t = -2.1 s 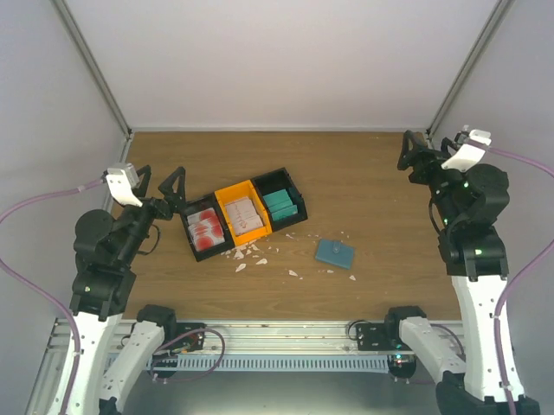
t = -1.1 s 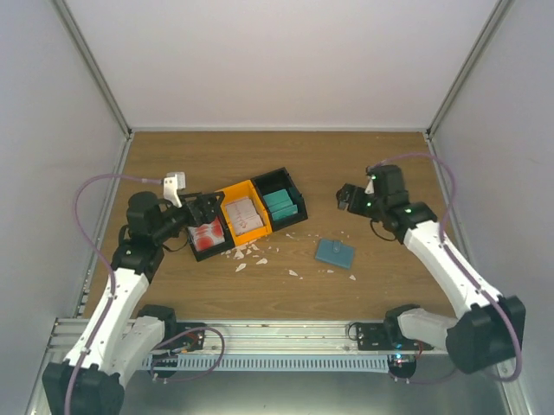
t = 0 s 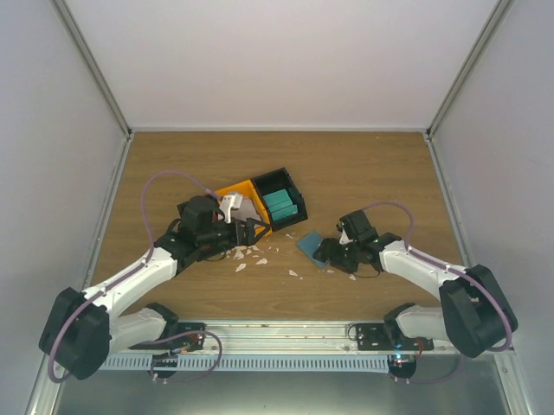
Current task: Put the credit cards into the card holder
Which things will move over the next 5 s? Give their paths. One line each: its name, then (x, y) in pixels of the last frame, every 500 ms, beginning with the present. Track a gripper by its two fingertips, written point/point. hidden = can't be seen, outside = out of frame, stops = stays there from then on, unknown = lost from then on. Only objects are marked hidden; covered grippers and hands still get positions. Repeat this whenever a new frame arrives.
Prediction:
blue card holder: (315, 249) (316, 249) (309, 247) (307, 247) (309, 247) (312, 247) (303, 246) (298, 244) (298, 241) stops
robot's left gripper: (250, 225)/(269, 227) (263, 239)/(282, 239) (279, 259)/(295, 257) (293, 255)/(304, 252) (293, 254)/(304, 252) (293, 254)/(303, 251) (295, 253)/(303, 251) (296, 252)/(298, 252) (296, 247)/(298, 247) stops
robot's right gripper: (314, 256)/(331, 263) (319, 242)/(335, 243) (314, 250)/(323, 251) (310, 250)/(321, 251) (310, 250)/(325, 250) (316, 251)/(333, 250) (308, 250)/(317, 250) (303, 252)/(313, 252) (301, 238)/(319, 239) (302, 242)/(316, 243) (316, 240)/(331, 242)

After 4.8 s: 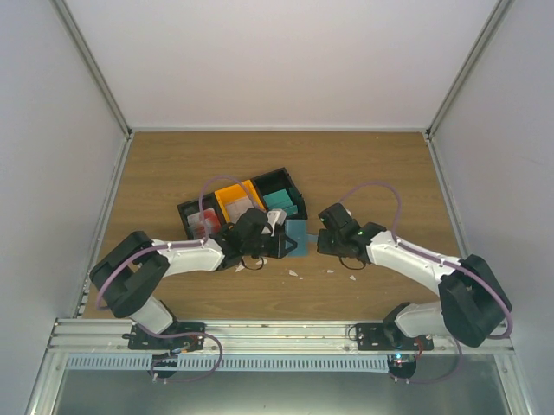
blue card holder: (296, 238) (295, 238) (295, 244) (294, 245) (292, 240) (294, 241) (299, 243) (301, 243) (302, 244) (305, 243) (308, 240)
robot's left gripper: (293, 244)/(296, 245) (292, 245)/(295, 245) (290, 245)/(296, 246) (270, 252)/(289, 252) (270, 246)/(287, 247) (273, 245)/(283, 246) (283, 240)/(290, 241) (289, 241)/(297, 242) (297, 247)/(306, 248) (304, 244)/(312, 246) (313, 238)/(322, 240)
robot's right gripper: (321, 242)/(332, 244) (307, 237)/(320, 238) (310, 241)/(311, 241) (311, 251)/(312, 251) (303, 245)/(303, 245) (318, 244)/(319, 244) (327, 242)/(328, 242) (330, 245)/(331, 245) (330, 247)/(331, 247) (326, 240)/(339, 241) (330, 237)/(347, 239)

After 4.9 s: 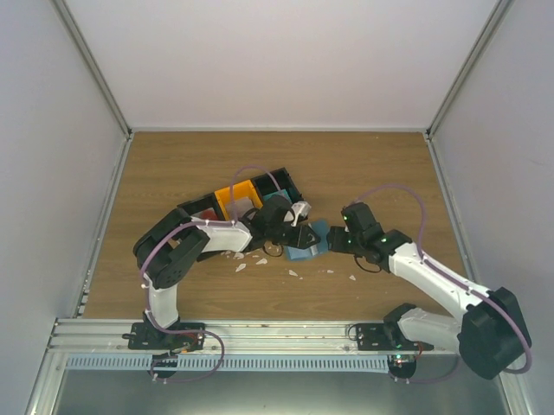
robot's left gripper: (312, 239)/(320, 240) (316, 236)/(324, 238) (316, 238)/(320, 239) (307, 225)/(312, 226) (281, 222)/(287, 223) (256, 212)/(267, 213) (256, 208)/(268, 211) (283, 197)/(290, 201) (285, 206)/(292, 209) (289, 209)/(292, 211) (292, 214)/(294, 215)
robot's right gripper: (328, 237)/(346, 239) (330, 244)/(334, 244) (318, 248)/(319, 249) (315, 239)/(322, 240) (301, 243)/(320, 239) (299, 244)/(321, 241) (301, 243)/(319, 241) stops

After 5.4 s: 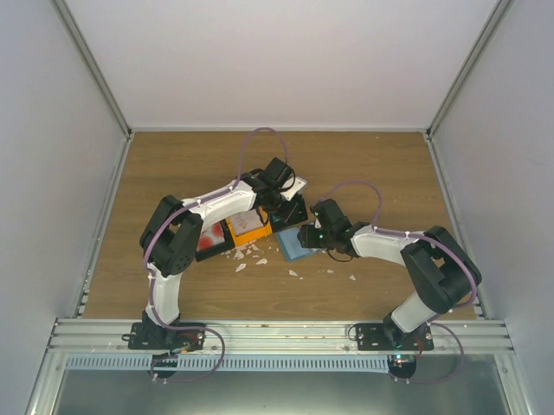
teal credit card: hidden hidden hidden hidden hidden (284, 212) (283, 195) (279, 180) (274, 168) stops
robot's left gripper: (291, 213)/(298, 217) (289, 212)/(299, 219) (292, 217)/(298, 221) (292, 217)/(297, 220) (293, 216)/(296, 218) (293, 213)/(294, 213) (290, 196)/(291, 196) (267, 162)/(268, 162) (269, 161)/(269, 161) (262, 162)/(267, 161) (259, 168)/(262, 167)
robot's right gripper: (298, 238)/(314, 238) (299, 238)/(314, 238) (299, 238)/(314, 238) (299, 238)/(314, 238) (299, 238)/(314, 238) (299, 238)/(314, 238) (305, 225)/(324, 227) (288, 193)/(302, 195) (275, 177)/(279, 177) (276, 171)/(276, 171) (279, 173)/(279, 173)

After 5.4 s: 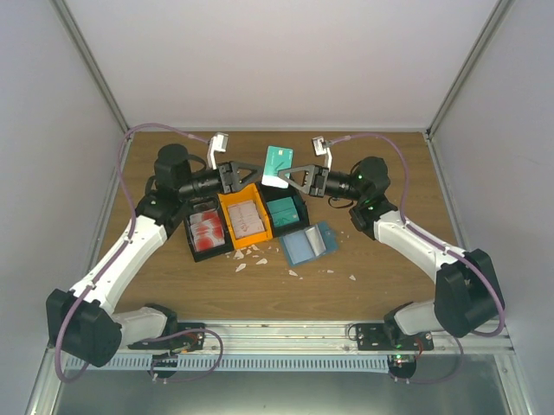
row of black and orange card bins: (245, 218) (245, 218) (245, 218) (245, 218) (245, 218) (245, 218) (245, 218) (245, 217) (244, 215) (239, 210) (235, 207)
teal credit card: (277, 167) (276, 169) (274, 171) (277, 174) (284, 177) (292, 180) (295, 195) (311, 240) (313, 245) (312, 243) (311, 238)
teal credit card: hidden hidden hidden hidden hidden (262, 163) (263, 175) (275, 240) (271, 254) (265, 241) (267, 238)
robot's left gripper: (257, 170)/(262, 170) (258, 173)/(262, 173) (261, 178)/(265, 178) (266, 182)/(266, 182) (267, 183)/(267, 183) (256, 172)/(256, 172) (253, 176)/(253, 176) (270, 250)/(270, 250) (267, 261)/(268, 261) (259, 241)/(259, 241) (266, 245)/(266, 245)
robot's right gripper: (279, 173)/(279, 173) (278, 175)/(278, 175) (276, 178)/(276, 178) (275, 179)/(275, 179) (281, 183)/(281, 183) (294, 174)/(293, 175) (296, 185)/(296, 185) (313, 239)/(313, 239) (316, 241)/(316, 241) (315, 238)/(316, 238) (312, 230)/(312, 230)

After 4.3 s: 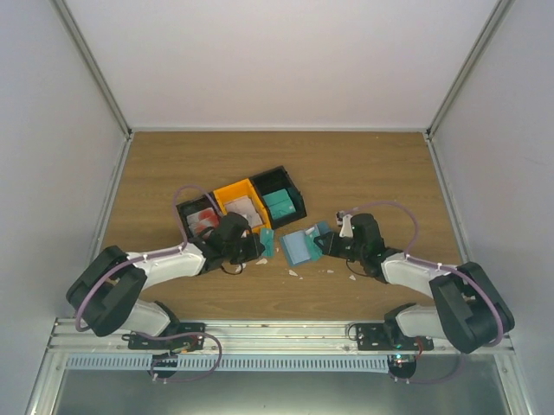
teal credit card: (267, 243) (263, 236) (274, 242) (278, 245) (280, 247) (280, 247) (280, 247) (282, 249) stops
robot's left gripper: (262, 247)/(263, 247) (261, 242)/(261, 242) (272, 248)/(272, 247) (275, 250)/(276, 250) (275, 252)/(276, 252) (275, 253)/(276, 252) (276, 253)/(277, 252) (279, 255)/(279, 255) stops
robot's right gripper: (315, 240)/(316, 240) (311, 233)/(312, 233) (311, 232)/(312, 232) (311, 235)/(311, 235) (312, 237)/(313, 237) (308, 237)/(308, 237) (302, 240)/(303, 240) (300, 243)/(311, 245) (292, 242)/(310, 242) (293, 245)/(317, 242) (292, 248)/(313, 244)

